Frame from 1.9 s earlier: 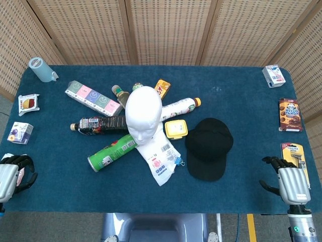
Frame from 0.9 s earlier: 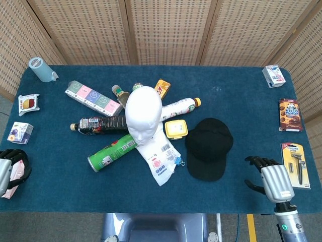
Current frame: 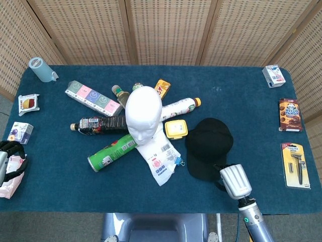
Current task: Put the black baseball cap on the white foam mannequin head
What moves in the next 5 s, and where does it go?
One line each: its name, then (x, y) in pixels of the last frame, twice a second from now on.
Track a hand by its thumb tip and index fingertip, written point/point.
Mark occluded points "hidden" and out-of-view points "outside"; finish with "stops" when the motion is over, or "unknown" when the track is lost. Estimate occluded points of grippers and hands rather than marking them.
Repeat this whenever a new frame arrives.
black baseball cap: (209, 149) (209, 149) (209, 149) (209, 149) (211, 143) (212, 129) (212, 119) (212, 118) (214, 117) (215, 109) (206, 98)
left robot hand: (27, 160)/(24, 158) (23, 162)/(20, 160) (21, 163)/(18, 161) (19, 164)/(15, 162) (20, 164)/(16, 162) (21, 164)/(17, 162) (18, 165)/(14, 163) (14, 167)/(10, 165) (13, 168)/(9, 166) (16, 167)/(12, 165) (18, 167)/(14, 165)
right robot hand: (215, 181)/(213, 165) (209, 180)/(208, 166) (207, 178)/(205, 166) (206, 175)/(206, 165) (210, 167)/(210, 157) (218, 149)/(219, 140) (220, 135)/(221, 126) (217, 132)/(218, 124) (217, 131)/(216, 124) (221, 128)/(221, 120) (214, 122)/(214, 112)

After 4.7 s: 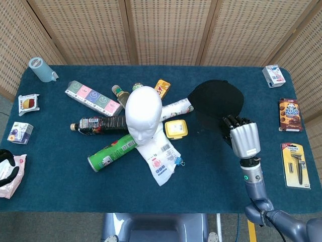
black baseball cap: (215, 104) (200, 94) (177, 86) (159, 88) (150, 96) (144, 107) (142, 114) (143, 116) stops
right robot hand: (222, 127)/(223, 118) (208, 119)/(207, 109) (181, 113)/(178, 103) (157, 114)/(155, 105) (143, 122)/(141, 114) (134, 132)/(132, 125) (132, 137)/(130, 131) (134, 139)/(132, 131) (141, 139)/(138, 130) (161, 134)/(158, 125) (197, 131)/(192, 119)

